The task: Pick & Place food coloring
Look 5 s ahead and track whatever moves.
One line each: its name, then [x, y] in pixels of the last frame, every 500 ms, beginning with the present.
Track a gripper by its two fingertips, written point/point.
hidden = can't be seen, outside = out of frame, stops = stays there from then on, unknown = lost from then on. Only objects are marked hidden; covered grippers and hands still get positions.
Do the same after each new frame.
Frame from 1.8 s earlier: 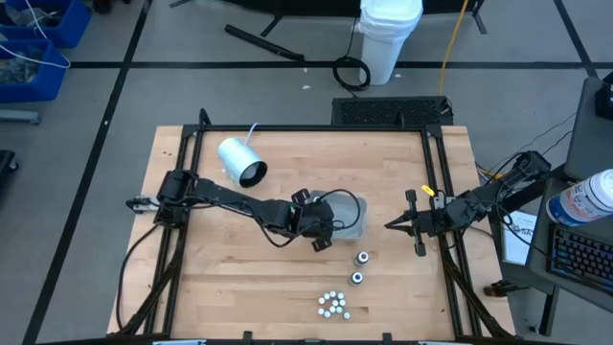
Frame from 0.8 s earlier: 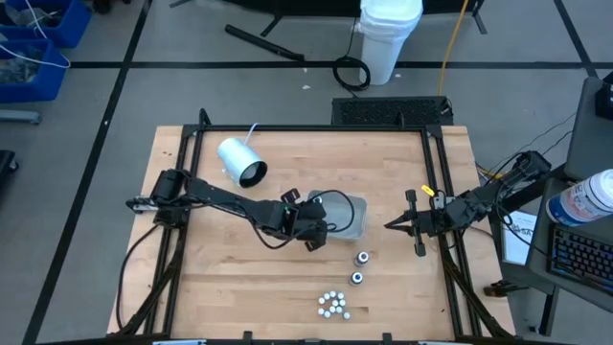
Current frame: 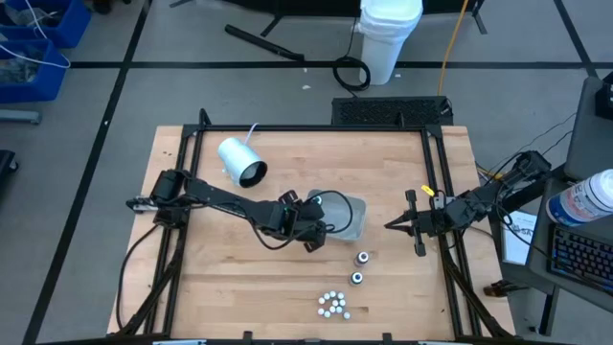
robot's left gripper: [309, 208]/[316, 221] [306, 218]/[312, 232] [307, 251]/[307, 251] [297, 232]/[297, 233] [294, 211]/[294, 211] [303, 215]/[303, 215] [306, 221]/[306, 222] [307, 226]/[307, 226] [307, 225]/[307, 225] [307, 230]/[307, 230] [310, 231]/[310, 231]
robot's right gripper: [385, 226]/[385, 226] [385, 226]/[385, 226] [382, 210]/[382, 210] [380, 200]/[380, 200] [379, 218]/[379, 218] [377, 219]/[377, 219] [377, 211]/[377, 211] stops

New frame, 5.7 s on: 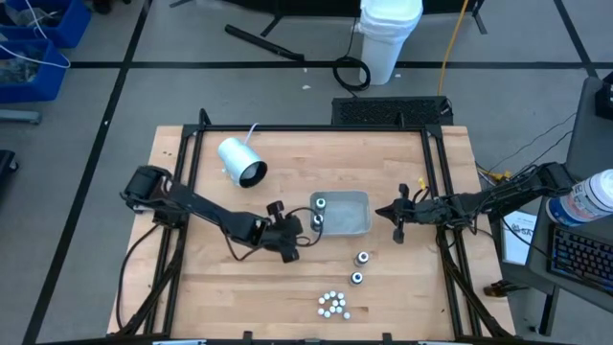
robot's left gripper: [300, 226]/[300, 226] [296, 226]/[296, 227] [290, 222]/[290, 222] [288, 225]/[288, 227] [289, 219]/[288, 220] stops
robot's right gripper: [376, 211]/[376, 211] [377, 215]/[377, 215] [380, 230]/[380, 230] [381, 241]/[381, 241] [373, 220]/[373, 219] [372, 256]/[367, 246] [370, 265]/[361, 250] [367, 265]/[359, 250] [363, 266]/[356, 253] [361, 267]/[354, 254] [358, 261]/[355, 254]

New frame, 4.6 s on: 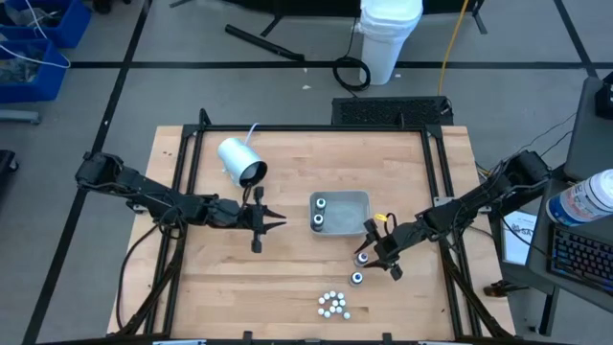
purple food coloring bottle: [361, 259] [360, 259] [360, 257] [352, 246] [335, 210] [331, 211] stops
robot's right gripper: [360, 266]/[354, 254] [358, 261]/[355, 254] [360, 260]/[356, 253] [353, 249]/[350, 241] [331, 213]/[331, 205] [327, 212]/[327, 205] stops

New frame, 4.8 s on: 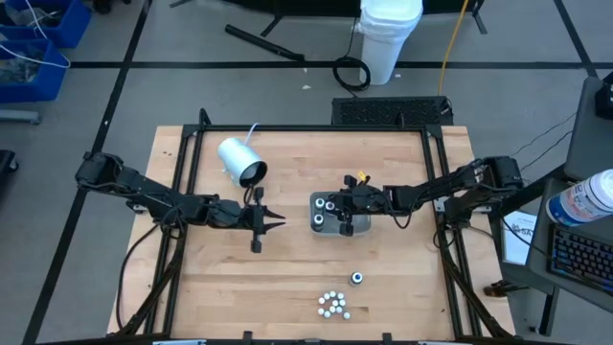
robot's right gripper: [324, 209]/[325, 202] [324, 207]/[326, 198] [325, 208]/[326, 198] [335, 204]/[337, 188] [367, 238]/[369, 222] [357, 278]/[357, 262] [369, 298]/[363, 281] [369, 282]/[364, 266] [359, 286]/[354, 269] stops

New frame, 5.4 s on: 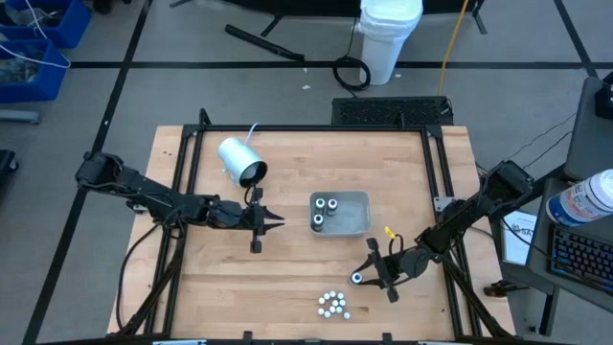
blue food coloring bottle: [355, 279] [352, 279] [348, 229] [338, 219] [335, 218] stops
robot's right gripper: [357, 284]/[353, 274] [355, 282]/[352, 275] [351, 232]/[351, 223] [339, 221]/[340, 214] [334, 219]/[336, 212] [333, 220]/[335, 213] [332, 219]/[334, 213] [330, 219]/[332, 212] [329, 223]/[331, 212] [331, 220]/[333, 208] [349, 228]/[349, 215]

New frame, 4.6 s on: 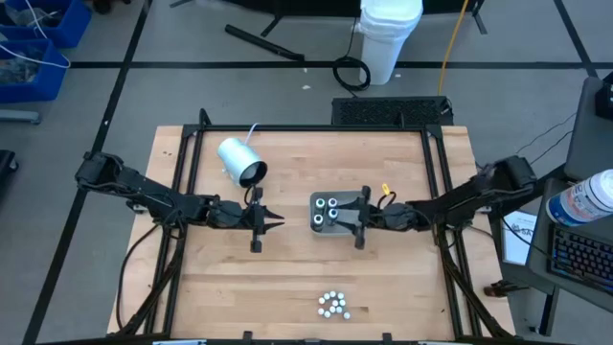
robot's left gripper: [286, 219]/[285, 223] [285, 219]/[285, 223] [286, 217]/[286, 221] [285, 216]/[285, 221] [286, 216]/[286, 220] [286, 218]/[286, 223] [283, 237]/[282, 242] stops
robot's right gripper: [333, 220]/[335, 208] [352, 230]/[352, 218] [357, 223]/[357, 222] [357, 228]/[357, 228] [358, 240]/[358, 240] [353, 276]/[353, 276] [347, 325]/[347, 325] [349, 333]/[348, 320] [345, 328]/[346, 314] [348, 322]/[350, 309] [347, 319]/[349, 307]

